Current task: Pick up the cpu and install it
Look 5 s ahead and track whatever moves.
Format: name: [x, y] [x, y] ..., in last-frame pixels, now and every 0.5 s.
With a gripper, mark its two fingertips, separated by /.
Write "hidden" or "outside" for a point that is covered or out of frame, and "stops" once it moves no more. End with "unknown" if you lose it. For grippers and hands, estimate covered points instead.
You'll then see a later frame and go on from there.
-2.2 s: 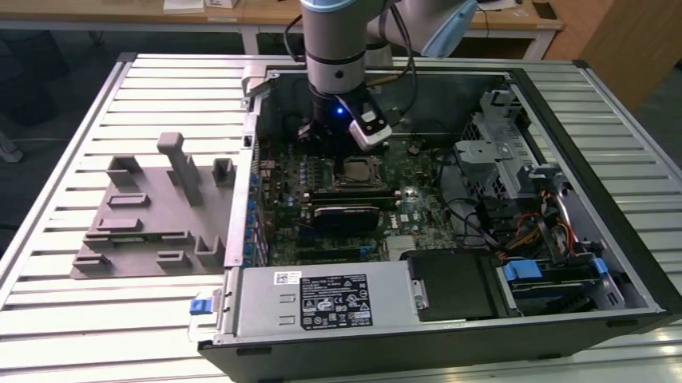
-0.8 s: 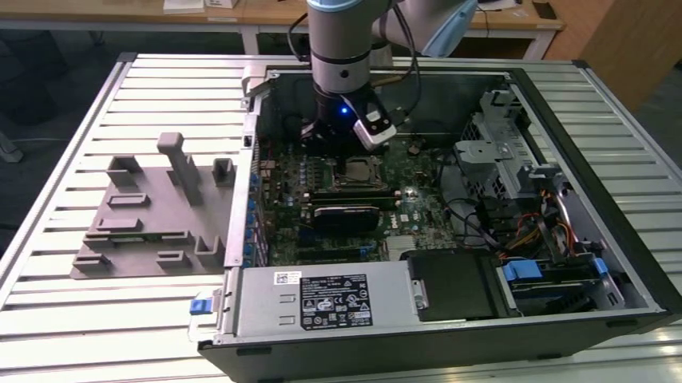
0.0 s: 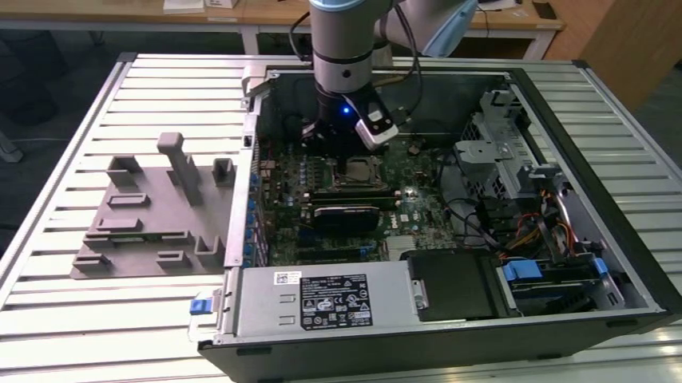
gripper: [343, 172]/[343, 172] [343, 171]/[343, 171] [343, 168]/[343, 168] [343, 168]/[343, 168] [346, 168]/[345, 168] [348, 169]/[347, 169] [350, 171]/[350, 172] [356, 172]/[356, 172] stops

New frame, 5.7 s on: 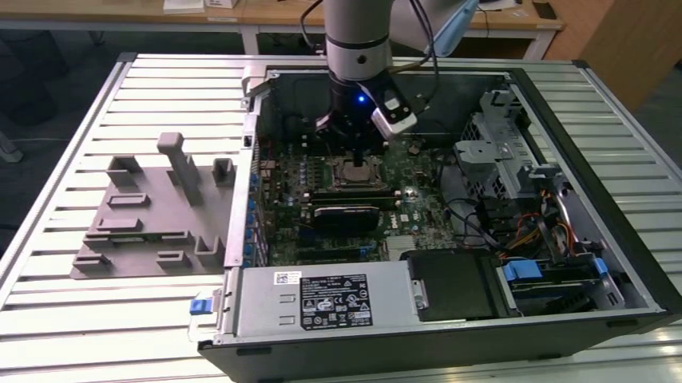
gripper: [357, 167]/[356, 167] [354, 167]/[353, 167] [351, 167]/[350, 167] [349, 167]/[348, 167] [346, 167]/[345, 167] [341, 167]/[340, 167] [336, 167]/[336, 167] [331, 167]/[331, 167] [326, 167]/[325, 167] [321, 167]/[321, 167] [317, 167]/[317, 167]

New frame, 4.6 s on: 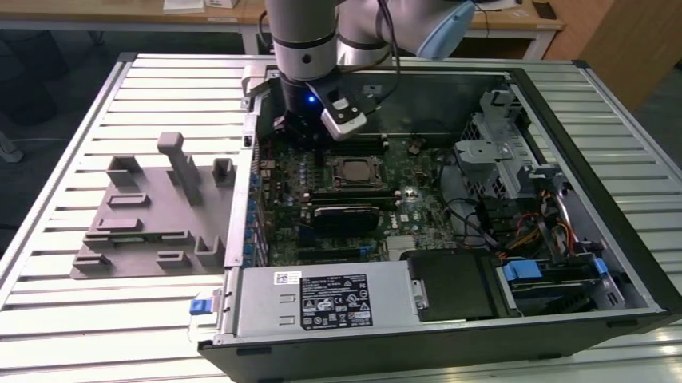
gripper: [320, 167]/[320, 167] [316, 167]/[316, 167] [313, 166]/[313, 166] [313, 161]/[312, 161] [312, 158]/[312, 158] [314, 157]/[313, 157] [315, 156]/[314, 156] [315, 150]/[314, 150] [314, 142]/[314, 142] stops

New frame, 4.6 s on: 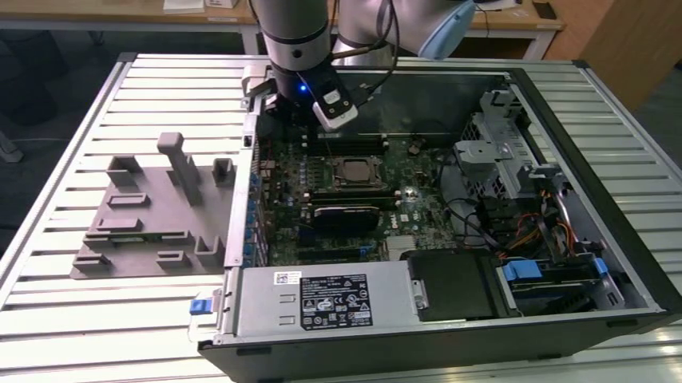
metal CPU socket lever: [329, 149] [335, 149] [341, 149] [347, 149] stops
gripper: [314, 140]/[314, 140] [317, 140]/[317, 140] [327, 140]/[327, 140] [335, 141]/[335, 141] [339, 141]/[339, 141] [340, 142]/[340, 142] [342, 143]/[342, 143] [346, 144]/[345, 144] [349, 146]/[349, 146] stops

